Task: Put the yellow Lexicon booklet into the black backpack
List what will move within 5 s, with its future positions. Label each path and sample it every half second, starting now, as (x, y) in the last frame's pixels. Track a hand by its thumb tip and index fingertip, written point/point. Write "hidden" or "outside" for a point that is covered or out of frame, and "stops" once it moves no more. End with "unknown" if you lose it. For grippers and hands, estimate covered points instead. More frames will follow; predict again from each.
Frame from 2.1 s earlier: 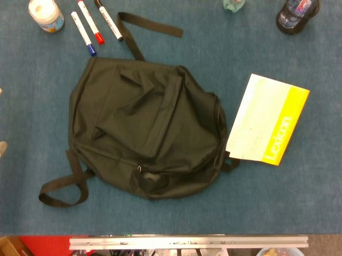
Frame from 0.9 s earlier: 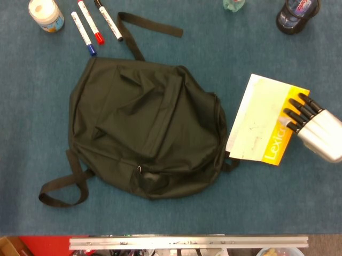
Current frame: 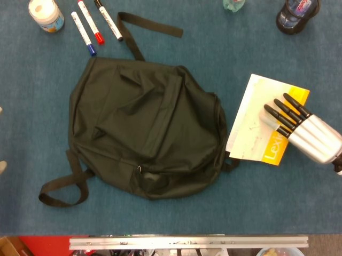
yellow and white Lexicon booklet: (268, 119) (262, 119) (254, 115) (251, 107) (265, 86) (287, 57) (314, 35) (320, 33) (323, 33) (328, 35) (333, 37)
left robot hand: (5, 163)/(1, 109) (8, 165)/(4, 111) (6, 165)/(4, 111) (7, 165)/(5, 111) (15, 161)/(20, 108) (56, 160)/(80, 114) (100, 172)/(137, 135) (135, 178)/(175, 141) (156, 180)/(197, 146) (172, 181)/(211, 147) (184, 179)/(219, 143)
right robot hand: (281, 138)/(260, 115) (269, 137)/(247, 118) (262, 132)/(245, 119) (260, 122)/(255, 113) (268, 103)/(266, 91) (303, 78)/(300, 67) (331, 60)/(331, 49) (332, 60)/(331, 49) (335, 60)/(334, 49) (339, 62)/(338, 51) (341, 64)/(341, 53)

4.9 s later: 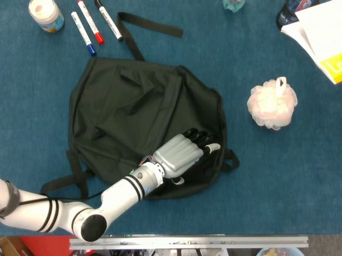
yellow and white Lexicon booklet: (332, 36) (337, 38) (334, 39) (308, 63) (265, 94) (225, 119) (198, 127) (186, 121) (177, 116) (173, 112) (171, 111)
black backpack: (147, 127) (147, 127) (148, 127) (148, 125) (149, 123) (149, 121) (148, 121) stops
left robot hand: (183, 181)/(220, 146) (185, 172)/(217, 131) (191, 149)/(201, 132) (174, 118)/(177, 100) (160, 102)/(159, 84) (152, 98)/(150, 81) (149, 96)/(145, 79) (147, 96)/(143, 79) (147, 96)/(143, 79) (146, 95)/(142, 77) (145, 94)/(140, 77)
right robot hand: (341, 64)/(341, 53) (341, 66)/(341, 55) (341, 67)/(341, 55) (321, 89)/(320, 79) (278, 116)/(276, 107) (235, 135)/(231, 127) (208, 140)/(203, 135) (197, 133)/(191, 127) (185, 128)/(179, 122) (176, 123)/(169, 117) (172, 121)/(166, 115)

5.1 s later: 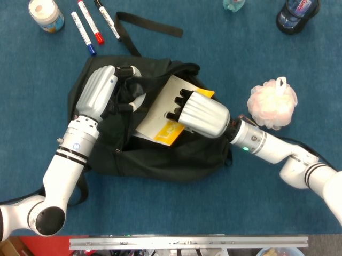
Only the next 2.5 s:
yellow and white Lexicon booklet: (171, 111) (170, 113) (173, 117) (175, 125) (175, 127) hidden
left robot hand: (145, 94)/(140, 77) (144, 95)/(139, 77) (144, 100)/(140, 81) (145, 107)/(143, 89) (153, 148)/(158, 134) (153, 139)/(169, 92)
right robot hand: (172, 121)/(165, 115) (175, 123)/(158, 106) (193, 124)/(174, 106) (218, 126)/(200, 108) (298, 101)/(291, 85) (325, 92)/(321, 73)

